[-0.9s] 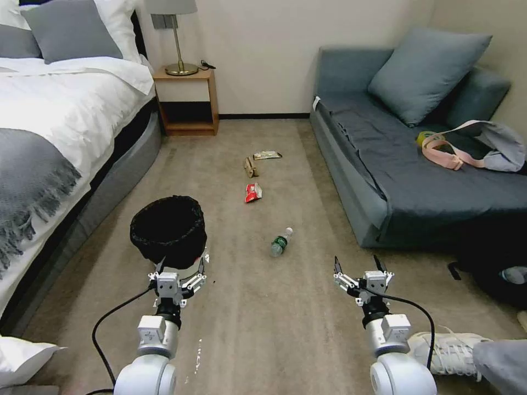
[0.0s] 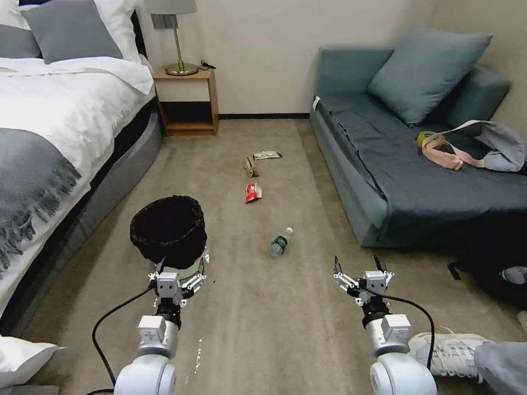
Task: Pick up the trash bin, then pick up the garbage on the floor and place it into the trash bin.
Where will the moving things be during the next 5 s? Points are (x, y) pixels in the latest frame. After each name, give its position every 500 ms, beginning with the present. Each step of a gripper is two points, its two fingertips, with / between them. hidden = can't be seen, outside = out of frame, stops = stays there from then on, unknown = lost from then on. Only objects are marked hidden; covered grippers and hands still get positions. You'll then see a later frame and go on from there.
robot's left gripper: (166, 261)/(203, 262) (166, 261)/(203, 262) (157, 261)/(194, 261) (108, 252)/(147, 242) (107, 254)/(145, 245) (100, 247)/(135, 234) (92, 231)/(124, 217) (112, 229)/(139, 214) (121, 234)/(147, 220) (128, 236)/(150, 224) (135, 238)/(142, 235)
robot's right gripper: (374, 258)/(337, 260) (374, 258)/(337, 260) (373, 258)/(335, 258) (343, 259)/(309, 258) (338, 265)/(306, 265) (337, 266)/(305, 266) (338, 260)/(306, 260) (341, 253)/(308, 254) stops

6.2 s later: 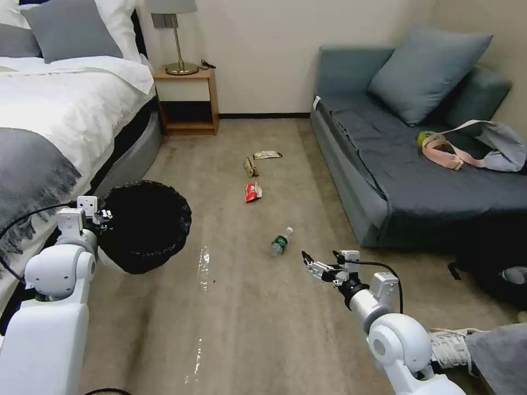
plastic bottle with green label: (281, 243) (281, 243) (281, 243) (281, 255) (283, 273) (284, 294) (285, 318) (287, 347) (288, 368) stops
red and white snack bag: (253, 193) (253, 193) (253, 193) (252, 200) (252, 211) (251, 224) (250, 238) (249, 255) (249, 266) stops
robot's right gripper: (335, 254)/(304, 254) (331, 253)/(301, 254) (330, 253)/(300, 254) (333, 253)/(303, 254) (332, 255)/(302, 256) (332, 256)/(302, 257) (327, 259)/(296, 262) (322, 263)/(293, 267) (319, 262)/(291, 274) (303, 276)/(279, 290) (311, 306)/(282, 307)

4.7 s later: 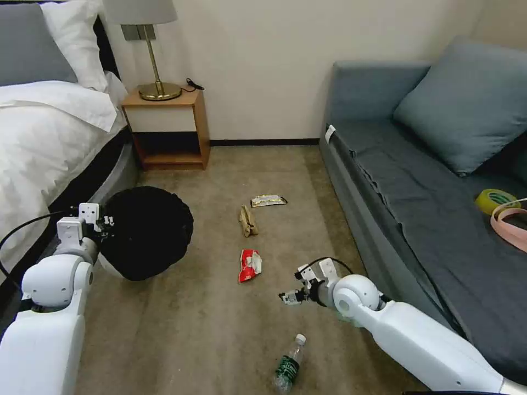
white trash bin with black liner: (146, 233) (136, 236) (136, 243) (135, 241) (133, 239) (133, 239) (134, 241) (136, 243) (146, 245) (151, 244) (161, 242)
plastic bottle with green label: (288, 366) (288, 366) (288, 366) (288, 366) (288, 366) (299, 372) (301, 367) (297, 333) (247, 274) (200, 225) (161, 214)
robot's left gripper: (107, 212)/(109, 212) (93, 216)/(95, 216) (95, 223)/(97, 223) (94, 221)/(95, 221) (92, 220)/(94, 220) (92, 220)/(94, 220) (94, 221)/(95, 221) (94, 223)/(96, 223) (105, 225)/(107, 225) (116, 223)/(117, 223) (122, 221)/(123, 221)
robot's right gripper: (305, 284)/(281, 296) (313, 330)/(281, 329) (321, 340)/(291, 339) (311, 341)/(282, 342) (311, 347)/(283, 349) (305, 346)/(290, 347) (299, 342)/(291, 343) (297, 316)/(289, 317) (249, 234)/(241, 235) (193, 185)/(184, 186) (160, 187)/(150, 187)

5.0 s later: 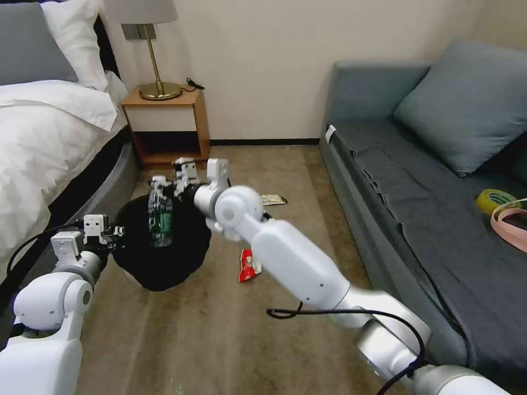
white trash bin with black liner: (161, 242) (152, 239) (143, 237) (134, 235) (125, 235) (125, 234) (125, 234) (128, 232) (129, 230) (127, 230) (124, 231)
plastic bottle with green label: (161, 214) (155, 227) (149, 240) (142, 248) (133, 248) (133, 248) (133, 248) (135, 245) stops
red and white snack bag: (249, 265) (249, 265) (249, 265) (249, 265) (249, 265) (249, 265) (249, 265) (249, 265) (249, 265) (245, 267) (238, 268)
robot's left gripper: (122, 221)/(123, 221) (120, 219)/(122, 219) (102, 216)/(103, 216) (94, 215)/(95, 215) (82, 217)/(84, 217) (82, 215)/(84, 215) (81, 216)/(83, 216) (82, 214)/(84, 214) (85, 213)/(87, 213) (79, 215)/(81, 215) (81, 215)/(83, 214)
robot's right gripper: (160, 187)/(150, 187) (173, 194)/(149, 197) (228, 199)/(200, 204) (262, 242)/(238, 249) (253, 259)/(230, 268) (256, 263)/(234, 272) (261, 265)/(239, 274) (261, 269)/(244, 277) (265, 267)/(250, 275) (259, 271)/(251, 275) (254, 273)/(254, 273)

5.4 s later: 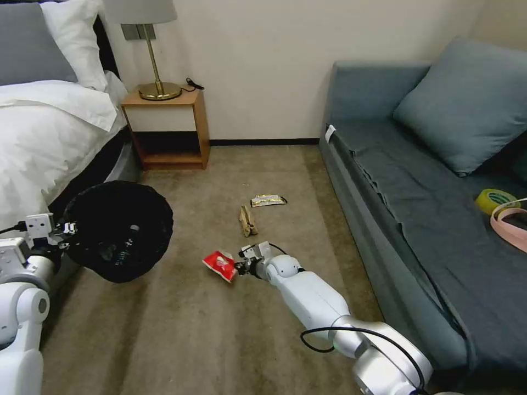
white trash bin with black liner: (118, 231) (107, 236) (114, 238) (123, 237) (127, 240) (122, 238) (112, 237) (111, 240) (113, 244) (114, 249) (114, 251)
plastic bottle with green label: (127, 244) (118, 249) (122, 251) (131, 250) (135, 252) (129, 250) (120, 250) (120, 252) (121, 255) (122, 258) (122, 261)
red and white snack bag: (221, 265) (219, 240) (208, 198) (137, 216) (127, 230) (130, 256) (122, 255) (122, 258) (124, 262) (125, 266) (124, 268)
robot's left gripper: (72, 216)/(74, 216) (50, 226)/(52, 226) (69, 224)/(71, 223) (80, 222)/(82, 222) (85, 226)/(86, 226) (77, 223)/(79, 223) (66, 224)/(68, 224) (66, 229)/(68, 229) (66, 231)/(68, 231) (68, 238)/(70, 237) (68, 240)/(70, 240)
robot's right gripper: (236, 267)/(236, 267) (241, 246)/(241, 246) (229, 203)/(229, 203) (165, 219)/(165, 219) (154, 224)/(149, 226) (182, 219)/(161, 227) (252, 219)/(225, 223) (274, 227)/(249, 229) (276, 233)/(252, 236) stops

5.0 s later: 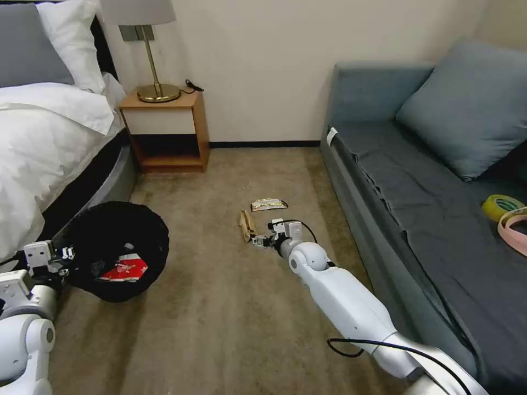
white trash bin with black liner: (114, 251) (118, 253) (119, 250) (121, 247) (124, 248) (125, 248) (128, 247) (130, 249) stops
plastic bottle with green label: (122, 261) (125, 263) (126, 259) (128, 257) (130, 257) (131, 258) (134, 257) (136, 259) stops
red and white snack bag: (124, 268) (128, 270) (129, 267) (130, 265) (132, 265) (133, 265) (135, 264) (137, 266) stops
robot's left gripper: (68, 240)/(70, 240) (72, 239)/(74, 239) (75, 237)/(76, 237) (77, 232)/(79, 232) (80, 233)/(82, 233) (83, 234)/(85, 234) (87, 230)/(89, 230) (89, 232)/(90, 232) (90, 237)/(91, 237) stops
robot's right gripper: (276, 233)/(252, 236) (276, 235)/(252, 238) (274, 236)/(250, 241) (273, 237)/(249, 241) (273, 238)/(249, 244) (272, 239)/(248, 245) (270, 241)/(247, 247) (263, 248)/(240, 258) (254, 271)/(233, 285) (253, 289)/(233, 304) (253, 297)/(234, 314)

